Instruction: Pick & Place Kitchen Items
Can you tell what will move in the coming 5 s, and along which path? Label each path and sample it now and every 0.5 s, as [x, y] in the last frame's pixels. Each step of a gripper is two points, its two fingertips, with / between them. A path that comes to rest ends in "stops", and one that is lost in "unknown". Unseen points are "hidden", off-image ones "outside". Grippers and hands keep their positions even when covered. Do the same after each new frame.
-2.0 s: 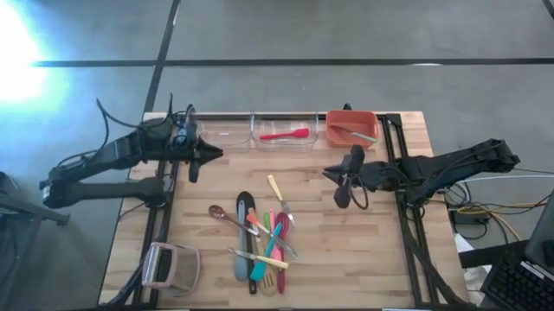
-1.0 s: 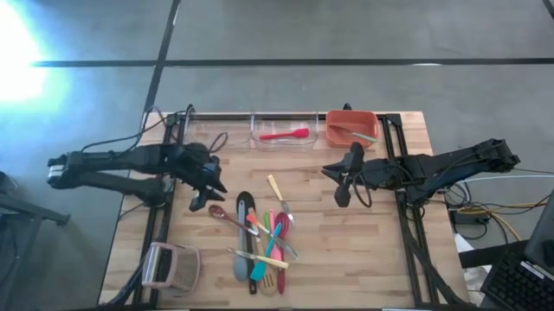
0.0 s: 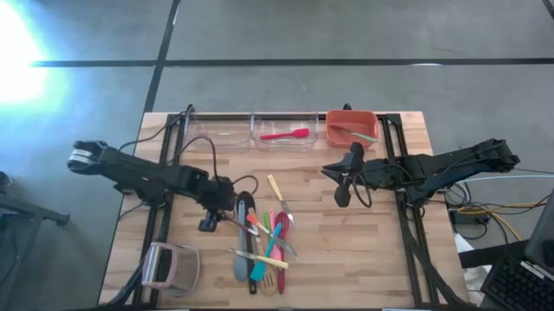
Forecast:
brown spoon with silver-tipped handle: [231, 220] [231, 220] [231, 220] [231, 220] [233, 218] [233, 218] [231, 198] [230, 164] [229, 130] [224, 124] [218, 125]
robot's left gripper: [229, 209]/[226, 219] [232, 213]/[229, 222] [234, 216]/[232, 225] [235, 215]/[233, 225] [235, 219]/[234, 221] [231, 222]/[230, 224] [233, 204]/[232, 207] [232, 162]/[232, 164] [229, 127]/[229, 129] [223, 123]/[223, 125] [219, 128]/[220, 129]

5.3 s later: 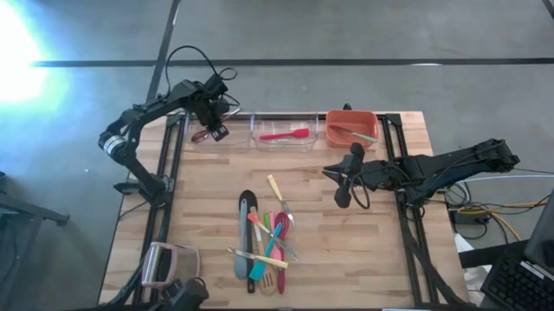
brown spoon with silver-tipped handle: [215, 126] [210, 130] [216, 130] [217, 134] [218, 137] stops
robot's left gripper: [215, 128]/[216, 129] [210, 132]/[212, 133] [215, 132]/[216, 133] [215, 136]/[216, 137] [218, 137]/[219, 138] [217, 139]/[219, 141] [216, 135]/[217, 138] [217, 116]/[219, 118] [180, 130]/[183, 132] [168, 143]/[168, 143] [176, 147]/[176, 147]

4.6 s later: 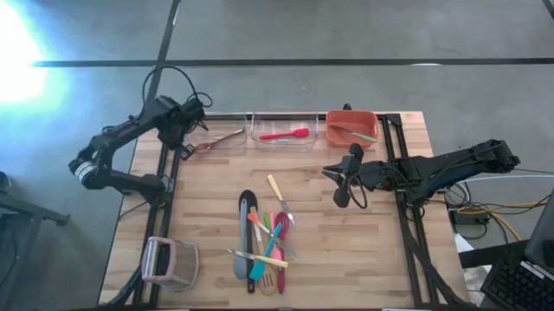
brown spoon with silver-tipped handle: [217, 141] [220, 139] [222, 137] [225, 136] [230, 136] stops
clear plastic container: [214, 133] [216, 131] [218, 130] [221, 129] [226, 129] stops
robot's left gripper: [170, 145]/[170, 145] [176, 148]/[176, 148] [187, 151]/[187, 151] [194, 148]/[194, 148] [200, 148]/[200, 148] [199, 141]/[199, 141] [202, 146]/[202, 146] [216, 173]/[216, 173] [226, 183]/[226, 183] [231, 191]/[231, 191] [232, 195]/[232, 195]
robot's right gripper: [322, 172]/[323, 170] [322, 172]/[323, 170] [323, 173]/[324, 171] [324, 174]/[325, 171] [324, 174]/[325, 171] [324, 173]/[324, 171] [323, 173]/[324, 171] [320, 172]/[321, 169] [320, 171]/[321, 168] [318, 173]/[319, 171] [308, 183]/[308, 180]

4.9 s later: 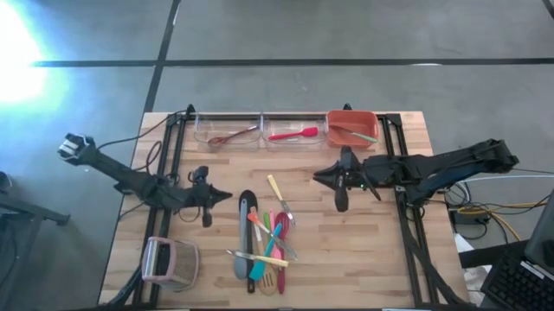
robot's right gripper: [313, 178]/[313, 176] [286, 205]/[287, 203] [273, 217]/[275, 209] [266, 204]/[274, 193] [265, 183]/[277, 174] [266, 184]/[277, 176] [265, 179]/[276, 172] [265, 179]/[275, 173] [265, 184]/[274, 177] [268, 184]/[275, 179] [271, 182]/[273, 180]

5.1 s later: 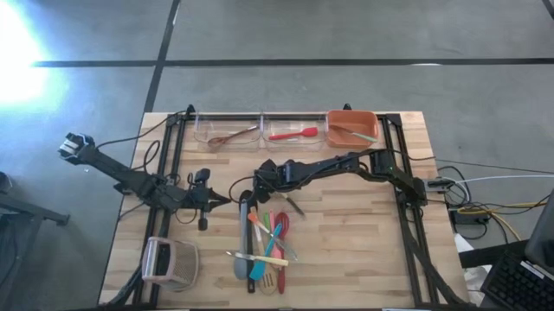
knife with pale yellow handle: [285, 195] [286, 195] [290, 196] [310, 179] [332, 161] [352, 145] [353, 140] [354, 136] [355, 131] [354, 131] [352, 136]
robot's right gripper: [271, 182]/[273, 180] [270, 183]/[272, 181] [273, 184]/[275, 182] [279, 181]/[281, 178] [303, 157]/[306, 154] [336, 127]/[338, 125] [344, 121]/[346, 118] [337, 121]/[339, 119] [335, 128]/[336, 126] stops

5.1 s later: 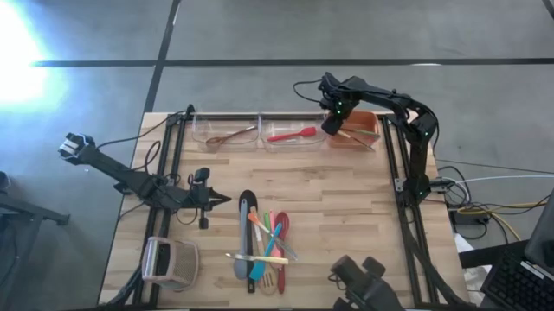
robot's right gripper: [335, 124]/[338, 120] [339, 112]/[342, 109] [331, 122]/[333, 120] [309, 165]/[310, 163] [296, 205]/[296, 203] [287, 221]/[287, 220] [294, 216]/[295, 214] [296, 219]/[300, 213] [288, 227]/[295, 221] [281, 232]/[286, 225] [283, 235]/[287, 229]

